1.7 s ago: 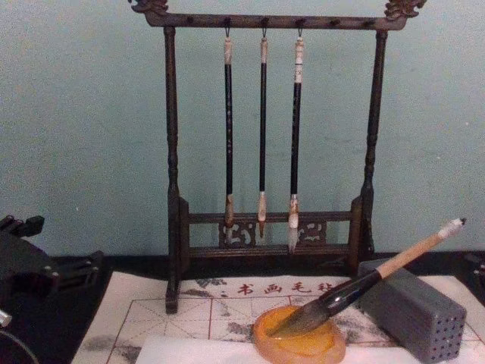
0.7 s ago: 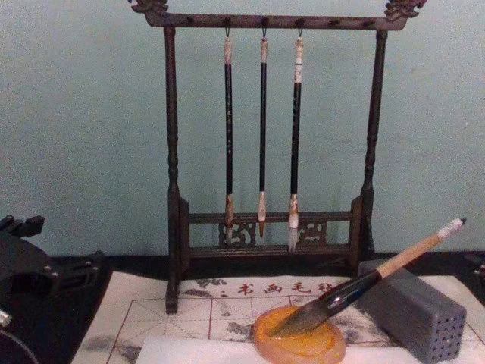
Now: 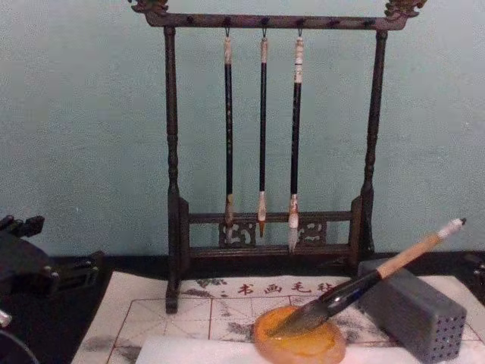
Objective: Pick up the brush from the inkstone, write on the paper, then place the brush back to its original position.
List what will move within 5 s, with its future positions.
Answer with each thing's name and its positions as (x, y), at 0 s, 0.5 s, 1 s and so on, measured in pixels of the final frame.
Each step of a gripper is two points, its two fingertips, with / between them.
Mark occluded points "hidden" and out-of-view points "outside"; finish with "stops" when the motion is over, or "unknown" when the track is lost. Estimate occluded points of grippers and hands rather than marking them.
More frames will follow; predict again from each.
robot's right gripper: (471, 259)/outside (471, 258)/outside (459, 253)/outside (445, 229)/(483, 262) (429, 223)/(459, 268) (418, 217)/(445, 262) (411, 210)/(437, 255) stops

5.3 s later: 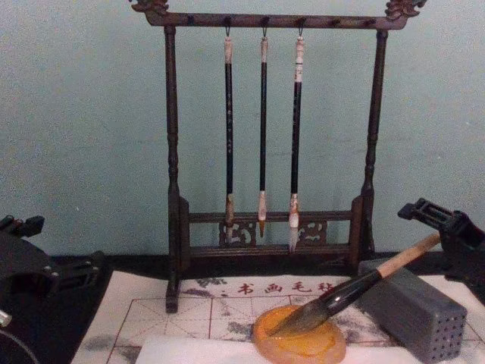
large calligraphy brush with wooden handle: (362, 282) (362, 282) (362, 282) (362, 282) (362, 281) (362, 273) (364, 266) (371, 265) (383, 265) (396, 263) (402, 258)
robot's right gripper: (408, 211)/(432, 256) (402, 217)/(426, 264) (403, 217)/(427, 264) (407, 226)/(422, 255) (414, 236)/(419, 245) (414, 236)/(418, 245) (415, 210)/(419, 219) (417, 215)/(422, 224) (436, 215)/(441, 223) (450, 213)/(455, 221) (453, 207)/(458, 215)

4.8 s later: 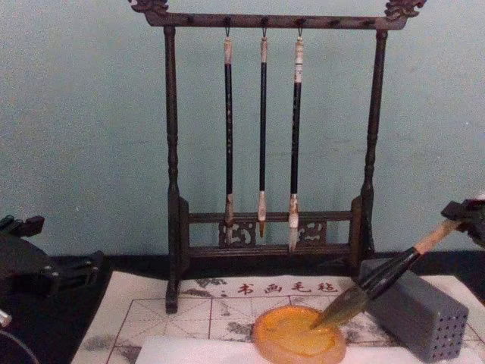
large calligraphy brush with wooden handle: (403, 260) (401, 256) (394, 240) (384, 258) (375, 277) (365, 296) (362, 298) (359, 301) (362, 313) (371, 323) (380, 325)
robot's right gripper: (453, 209)/(458, 217) (451, 203)/(456, 211) (445, 186)/(450, 194) (434, 183)/(439, 191) (417, 204)/(422, 212) (402, 220)/(408, 226) (389, 223)/(395, 228) (384, 223)/(390, 228) (388, 232)/(395, 235) (399, 236)/(406, 238) (406, 239)/(413, 241)

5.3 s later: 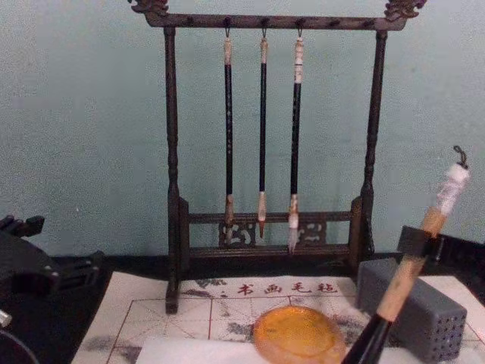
large calligraphy brush with wooden handle: (380, 323) (380, 275) (383, 218) (383, 210) (384, 225) (386, 247) (384, 259) (377, 261) (372, 264) (372, 267) (371, 269)
robot's right gripper: (407, 234)/(413, 236) (417, 186)/(423, 189) (431, 146)/(436, 154) (438, 153)/(442, 163) (439, 180)/(443, 189) (441, 203)/(445, 213) (439, 216)/(443, 226) (432, 218)/(437, 227) (425, 220)/(430, 230) (425, 227)/(430, 236) (424, 227)/(429, 237)

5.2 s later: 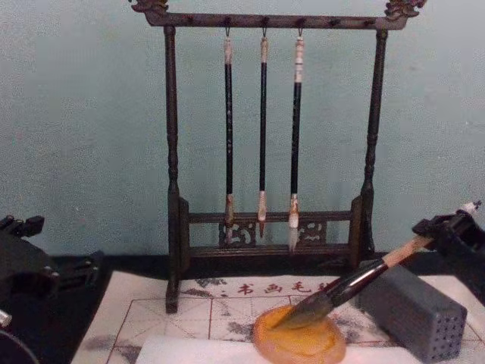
large calligraphy brush with wooden handle: (371, 270) (372, 278) stops
robot's right gripper: (424, 227)/(429, 236) (417, 216)/(432, 244) (413, 206)/(439, 254) (413, 206)/(439, 255) (431, 224)/(456, 276) (439, 229)/(475, 275) (412, 244)/(467, 258) (397, 276)/(460, 265) stops

